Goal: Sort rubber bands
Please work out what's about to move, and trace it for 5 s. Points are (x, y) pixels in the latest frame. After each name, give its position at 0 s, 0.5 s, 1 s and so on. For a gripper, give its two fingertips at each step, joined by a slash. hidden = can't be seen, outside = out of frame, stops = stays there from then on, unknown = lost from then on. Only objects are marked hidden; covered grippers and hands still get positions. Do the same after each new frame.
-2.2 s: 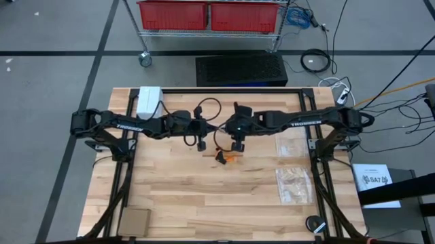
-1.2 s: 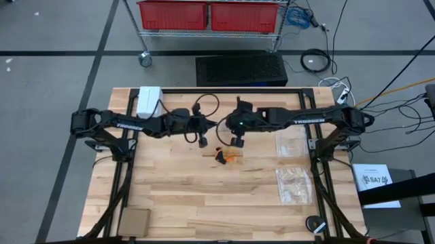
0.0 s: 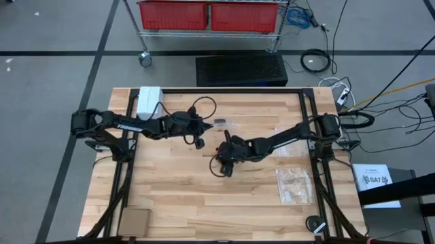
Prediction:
clear zip bag: (223, 123) (223, 123) (223, 123) (223, 123) (223, 123) (223, 123) (224, 125) (225, 132) stops
dark gray piece: (220, 121) (220, 121) (220, 121) (220, 121) (220, 121) (220, 121) (220, 123) (225, 132) stops
robot's right gripper: (218, 161)/(221, 155) (219, 160)/(219, 158) (219, 172)/(219, 172) (217, 174)/(218, 169) (224, 178)/(225, 170) (225, 174)/(225, 173) (226, 142)/(226, 142) (230, 127)/(230, 127) (230, 128)/(230, 128) (229, 132)/(231, 129) (251, 130)/(251, 129)

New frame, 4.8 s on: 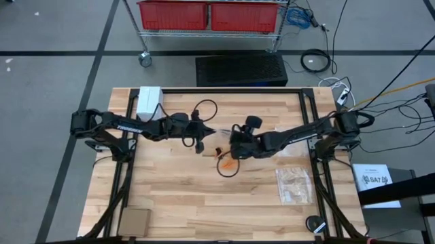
clear zip bag: (226, 132) (226, 130) (224, 125) (223, 122) (222, 121) (222, 121) (222, 121) (222, 121) (222, 121) hidden (219, 118)
dark gray piece: (225, 131) (224, 128) (222, 123) (220, 120) (220, 119) (220, 119) (219, 119) hidden hidden hidden (215, 115)
black piece: hidden (225, 128) (223, 123) (221, 120) (221, 119) (221, 119) (220, 119) hidden hidden hidden (216, 115)
robot's left gripper: (215, 131)/(215, 131) (215, 131)/(215, 131) (213, 126)/(213, 126) (212, 123)/(212, 123) (212, 123)/(212, 123) (212, 123)/(212, 123) (212, 123)/(212, 123) (212, 124)/(212, 124) (212, 125)/(212, 125) (212, 125)/(212, 125) (209, 120)/(209, 120)
robot's right gripper: (239, 131)/(241, 127) (249, 140)/(249, 140) (248, 137)/(250, 133) (248, 141)/(252, 133) (250, 141)/(252, 137) (239, 138)/(239, 138) (230, 124)/(230, 124) (223, 122)/(223, 122) (223, 125)/(223, 124) (220, 128)/(222, 119) (222, 147)/(224, 140)

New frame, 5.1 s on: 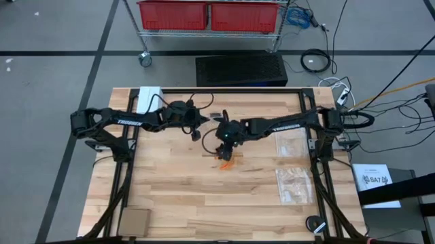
robot's right gripper: (218, 148)/(222, 141) (216, 149)/(220, 144) (217, 146)/(217, 146) (209, 136)/(209, 136) (210, 130)/(210, 130) (229, 126)/(229, 126) (248, 131)/(248, 131) (243, 128)/(244, 126) (247, 140)/(251, 133) (247, 140)/(247, 139) (226, 130)/(226, 130)

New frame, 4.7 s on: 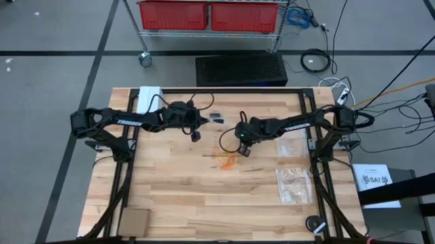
clear zip bag: (219, 119) (220, 121) (222, 123) (223, 124) (223, 124) (224, 125) (225, 126) (226, 126) (226, 126) (226, 125) (223, 123)
dark gray piece: (215, 115) hidden hidden hidden hidden hidden (223, 127) stops
black piece: (216, 115) hidden hidden hidden hidden hidden (224, 126) stops
small black piece: (219, 121) hidden hidden hidden hidden hidden (226, 127) (226, 126) (225, 126) stops
robot's right gripper: (240, 139)/(240, 138) (225, 126)/(225, 126) (226, 123)/(226, 123) (225, 125)/(226, 124) (227, 127)/(228, 123) (224, 129)/(225, 123) (244, 128)/(246, 122) (243, 130)/(245, 126) (240, 130)/(242, 127) (237, 125)/(237, 125) (238, 118)/(238, 117)

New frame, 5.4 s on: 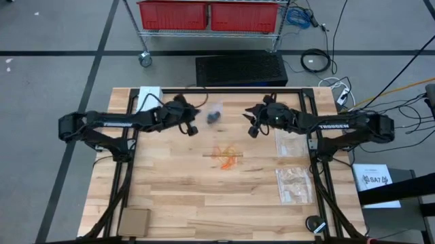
clear zip bag: (215, 113) hidden (209, 122) (209, 124) (209, 125) (208, 129) (219, 125) (224, 124) (222, 127) (221, 130) (220, 131)
dark gray piece: (213, 119) hidden hidden hidden hidden (203, 128) hidden hidden hidden (220, 134) (220, 134)
black piece: (213, 118) hidden hidden hidden hidden hidden hidden hidden hidden (222, 135) (221, 135)
small black piece: (215, 117) hidden hidden hidden hidden hidden hidden hidden hidden (224, 136) (224, 136)
robot's left gripper: (199, 110)/(199, 110) (192, 106)/(192, 106) (212, 124)/(212, 127) (219, 123)/(219, 129) (213, 117)/(213, 121) (212, 115)/(213, 120) (211, 111)/(210, 116) (213, 115)/(212, 119) stops
robot's right gripper: (244, 114)/(246, 110) (246, 115)/(248, 111) (244, 121)/(246, 118) (232, 126)/(236, 122) (220, 124)/(226, 122) (220, 124)/(221, 123) (225, 116)/(225, 116) (227, 123)/(227, 123) stops

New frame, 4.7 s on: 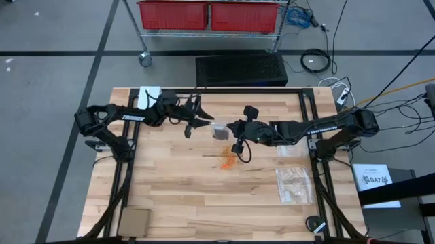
robot's left gripper: (214, 120)/(213, 124) (211, 116)/(210, 120) (211, 122)/(209, 126) (210, 119)/(209, 123) (213, 121)/(211, 125) (213, 120)/(213, 122) (213, 122)/(213, 122) (215, 131)/(215, 131) stops
robot's right gripper: (228, 125)/(228, 125) (228, 123)/(228, 123) (228, 123)/(228, 123) (228, 123)/(228, 123) (228, 123)/(228, 123) (228, 123)/(228, 123) (228, 124)/(228, 122) (219, 132)/(221, 128) (217, 131)/(219, 125) stops

